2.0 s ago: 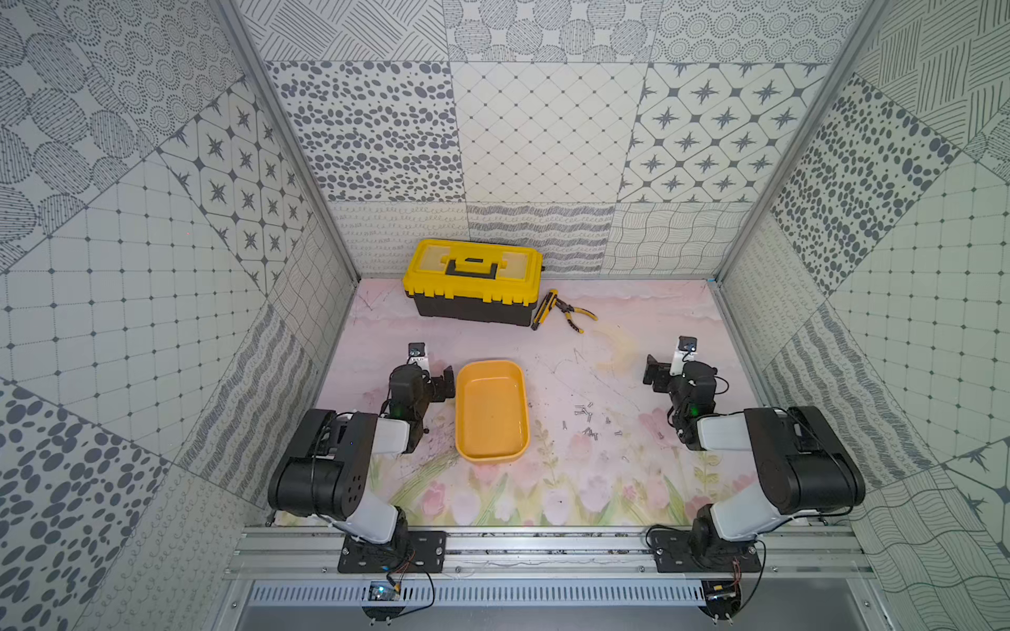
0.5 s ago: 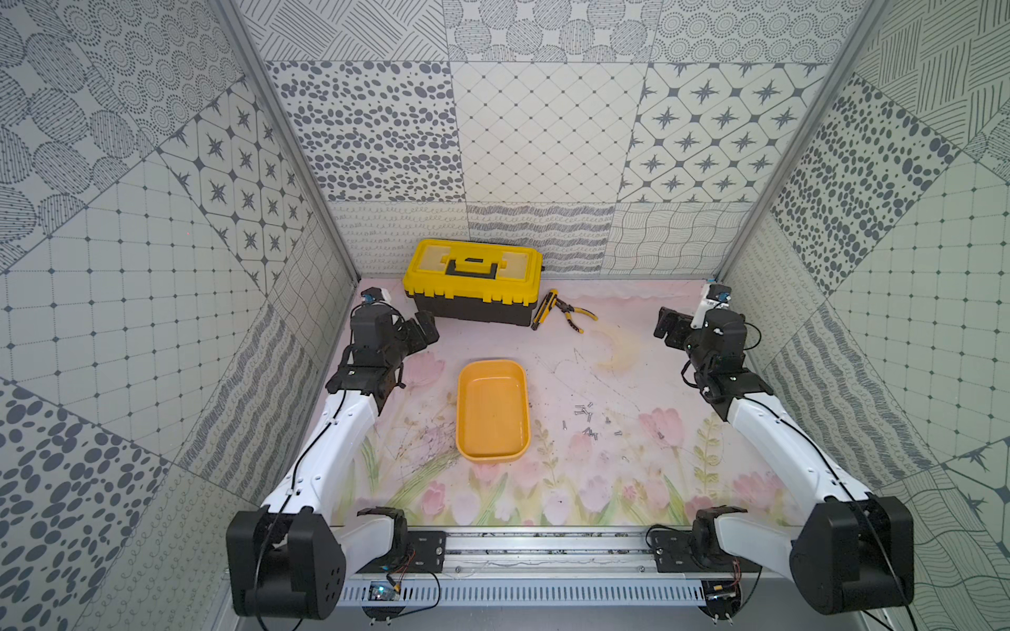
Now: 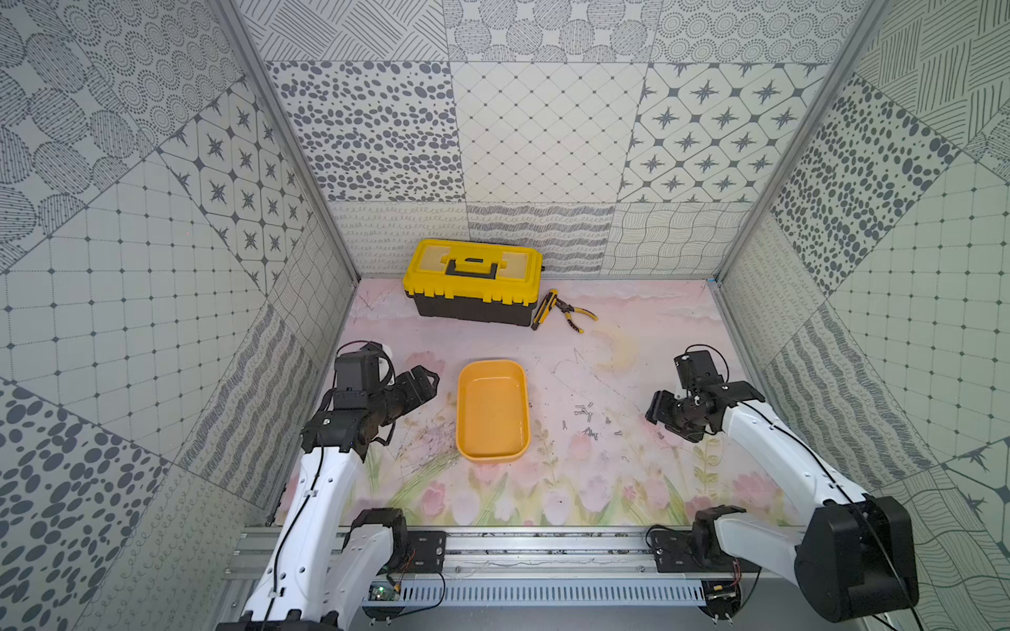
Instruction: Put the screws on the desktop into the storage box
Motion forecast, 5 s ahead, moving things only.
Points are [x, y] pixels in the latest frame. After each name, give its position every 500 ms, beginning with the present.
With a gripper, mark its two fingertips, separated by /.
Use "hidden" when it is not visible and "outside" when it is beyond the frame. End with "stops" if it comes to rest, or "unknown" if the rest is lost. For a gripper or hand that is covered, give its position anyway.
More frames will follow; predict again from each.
small silver screw: [656, 434] [656, 434] [656, 434] [656, 434] [656, 434] [652, 432] [596, 415] [495, 403] [481, 415] hidden hidden
left gripper: [429, 371]/[439, 383] [432, 380]/[442, 393] [432, 383]/[442, 394] [433, 383]/[443, 394] [434, 383]/[443, 394] [434, 383]/[443, 394] [433, 382]/[442, 394] [428, 379]/[438, 392] [456, 385]/[461, 397] [508, 400]/[511, 411] [547, 422]/[559, 429]
right gripper: [653, 402]/[647, 418] [658, 423]/[652, 437] [660, 421]/[658, 432] [657, 424]/[657, 434] [654, 427]/[656, 435] [648, 427]/[651, 432] [593, 412]/[596, 415] [495, 394]/[498, 400] [560, 388]/[563, 401] [645, 389]/[646, 403] [646, 403]/[647, 416]

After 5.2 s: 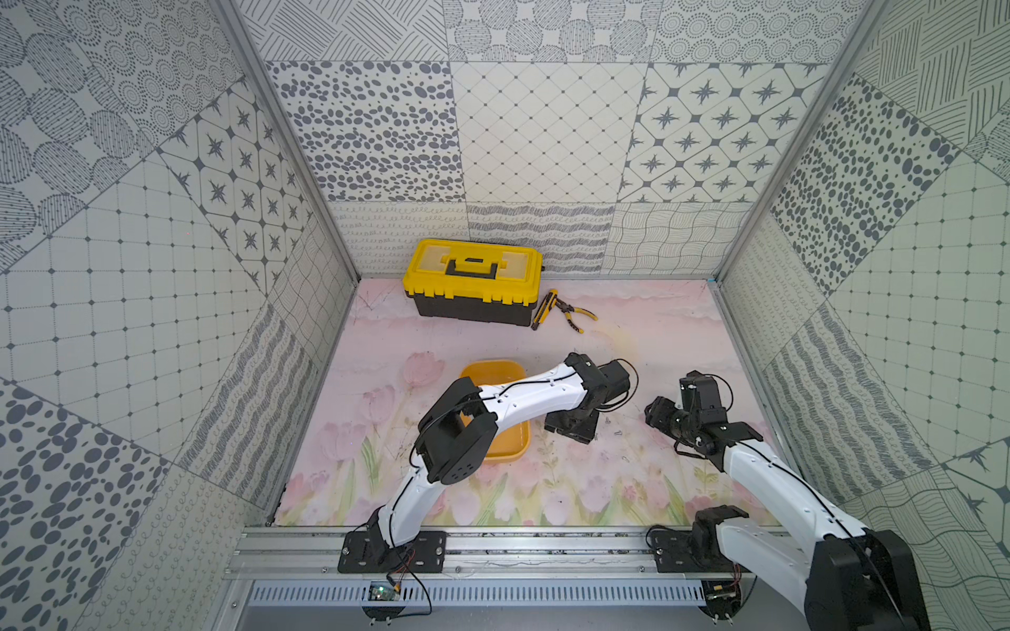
left gripper: [560, 429]/[574, 435] [557, 427]/[570, 430] [561, 425]/[571, 428] [565, 424]/[572, 426] [563, 422]/[568, 424] [552, 406]/[557, 408] [506, 403]/[514, 404] [470, 413]/[480, 414] [459, 423]/[469, 424] [453, 431]/[462, 432] [453, 431]/[462, 432]
right gripper: [647, 407]/[647, 420] [647, 405]/[647, 420] [647, 405]/[647, 420] [645, 405]/[645, 420] [645, 405]/[645, 420] [645, 405]/[645, 420] [627, 409]/[628, 423] [612, 420]/[612, 433] [608, 425]/[610, 437] stops

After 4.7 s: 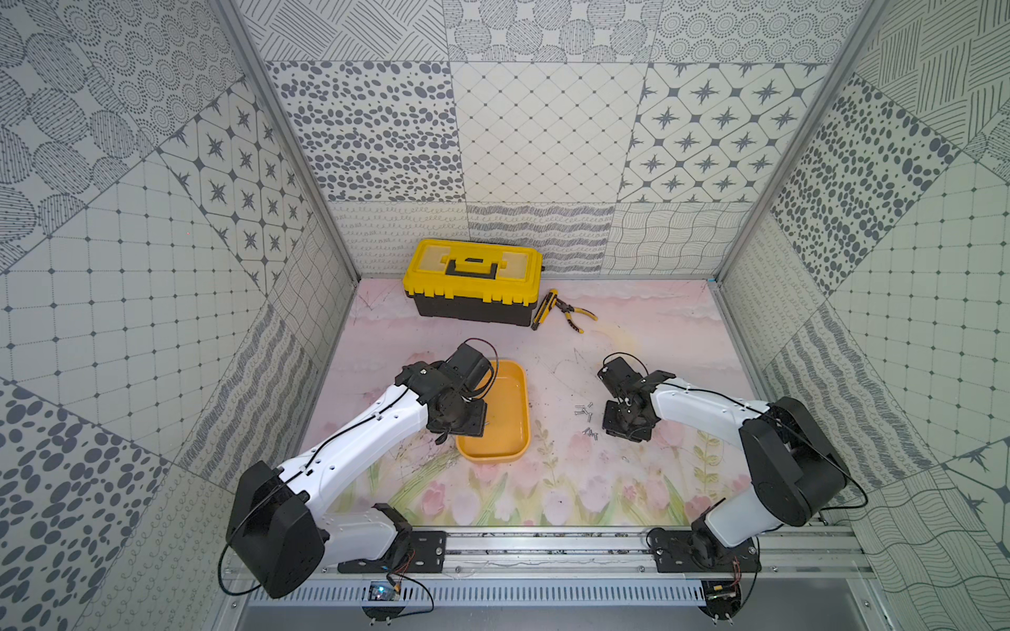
left gripper: [453, 431]/[462, 432] [453, 431]/[462, 432] [451, 429]/[461, 431] [444, 425]/[454, 427] [445, 422]/[454, 424] [499, 426]/[508, 429] [562, 437]/[571, 442] [579, 437]/[589, 442] [580, 433]/[590, 438] stops
right gripper: [606, 426]/[611, 434] [608, 428]/[612, 432] [604, 428]/[609, 432] [537, 406]/[542, 412] [512, 403]/[518, 414] [636, 399]/[637, 412] [641, 415]/[641, 427] stops

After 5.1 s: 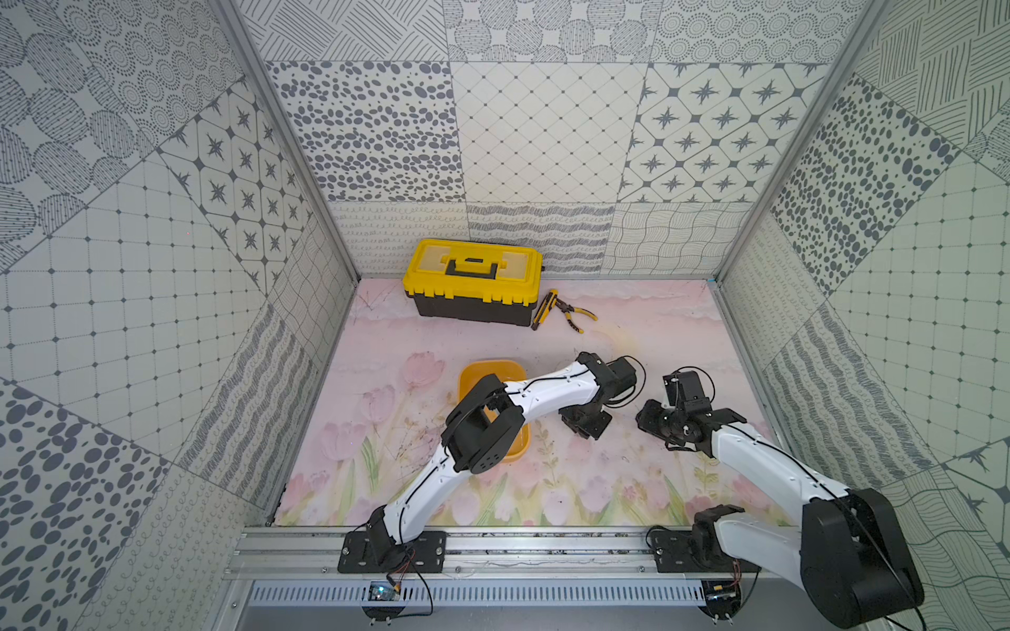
left gripper: [581, 429]/[587, 432] [580, 427]/[587, 430] [578, 425]/[585, 429] [575, 422]/[583, 426] [578, 419]/[586, 423] [575, 421]/[583, 425] [564, 429]/[572, 433] [568, 433]/[576, 437] [568, 433]/[576, 435] [521, 415]/[530, 416] [565, 401]/[574, 404]
right gripper: [639, 413]/[639, 426] [638, 413]/[639, 426] [638, 413]/[639, 426] [638, 413]/[639, 426] [638, 413]/[639, 426] [638, 413]/[639, 426] [638, 413]/[639, 426] [638, 413]/[639, 426] [629, 412]/[631, 424] [605, 407]/[608, 420] [627, 415]/[628, 428]

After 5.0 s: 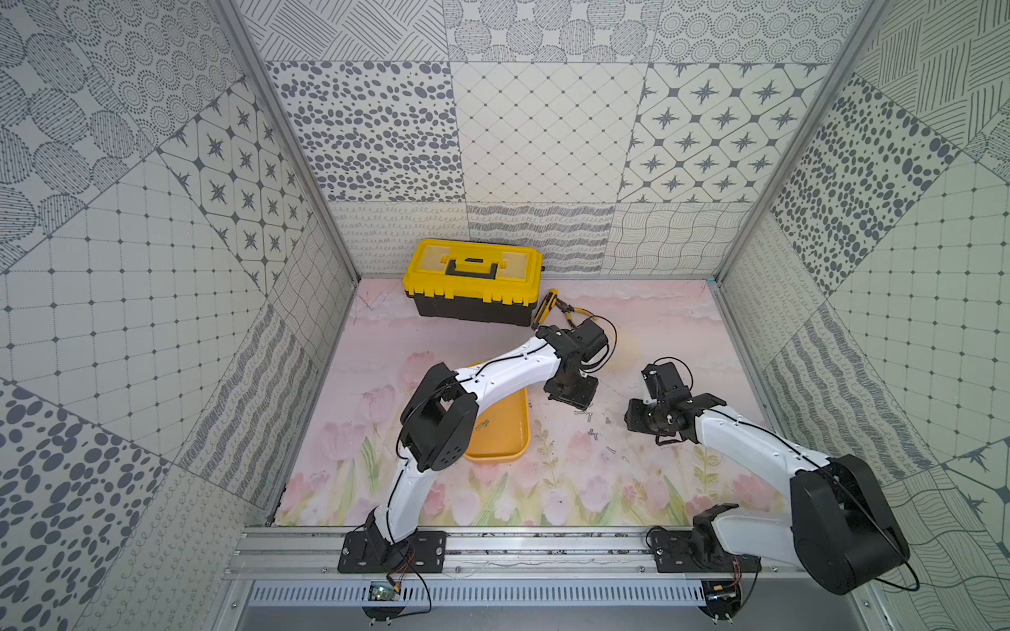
small silver screw: [578, 410] hidden hidden hidden hidden hidden hidden hidden [494, 424] stops
left gripper: [565, 401]/[574, 404] [571, 409]/[581, 413] [571, 410]/[581, 415] [574, 412]/[579, 415] [574, 413]/[579, 416] [549, 402]/[554, 405] [488, 413]/[497, 417] [464, 419]/[473, 423] [454, 422]/[464, 425] [448, 420]/[458, 423] [439, 418]/[448, 420]
right gripper: [627, 415]/[628, 428] [623, 413]/[627, 426] [623, 413]/[627, 426] [623, 413]/[627, 426] [623, 413]/[627, 426] [623, 413]/[627, 426] [608, 422]/[613, 436] [598, 437]/[603, 448] [589, 452]/[595, 459] [567, 437]/[571, 443] [530, 406]/[533, 412]

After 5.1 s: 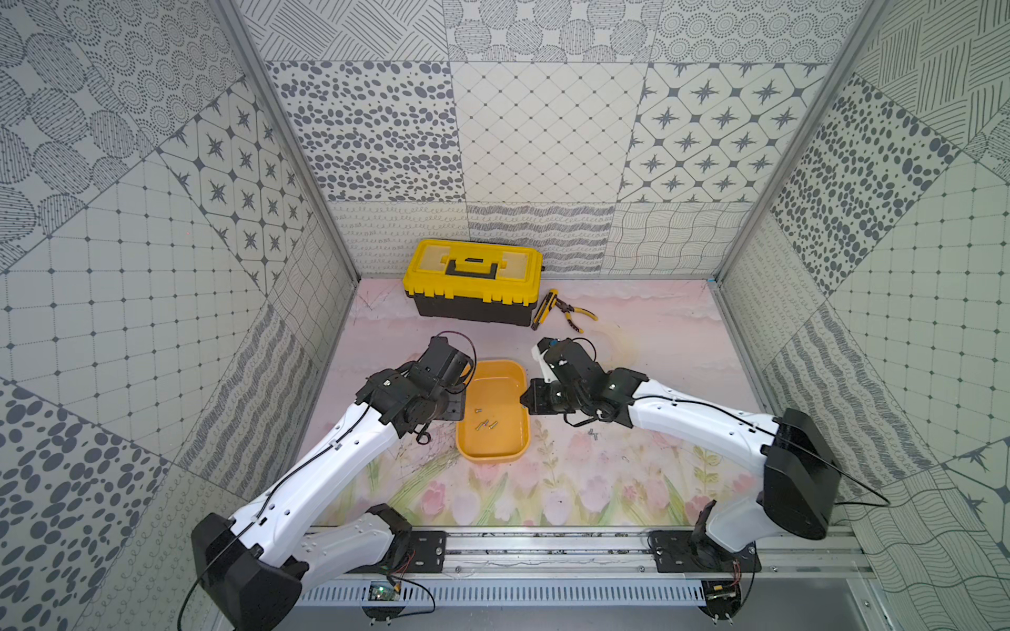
small silver screw: [494, 424] [494, 424] [494, 424] hidden hidden hidden hidden [518, 429] stops
left gripper: [437, 418]/[447, 420] [439, 418]/[448, 421] [521, 411]/[531, 417] [576, 425]/[590, 421] [578, 421]/[591, 417] [578, 415]/[589, 412] [579, 409]/[585, 408] [577, 391]/[583, 389] [536, 384]/[544, 384] [476, 399]/[485, 403] [466, 407]/[475, 410]
right gripper: [522, 399]/[526, 405] [506, 389]/[514, 399] [626, 397]/[628, 412] [639, 405]/[640, 421] [639, 405]/[641, 421] [639, 405]/[641, 421] [639, 405]/[641, 421] [639, 405]/[641, 421] [625, 402]/[627, 417] [597, 397]/[601, 411] [576, 402]/[579, 413]

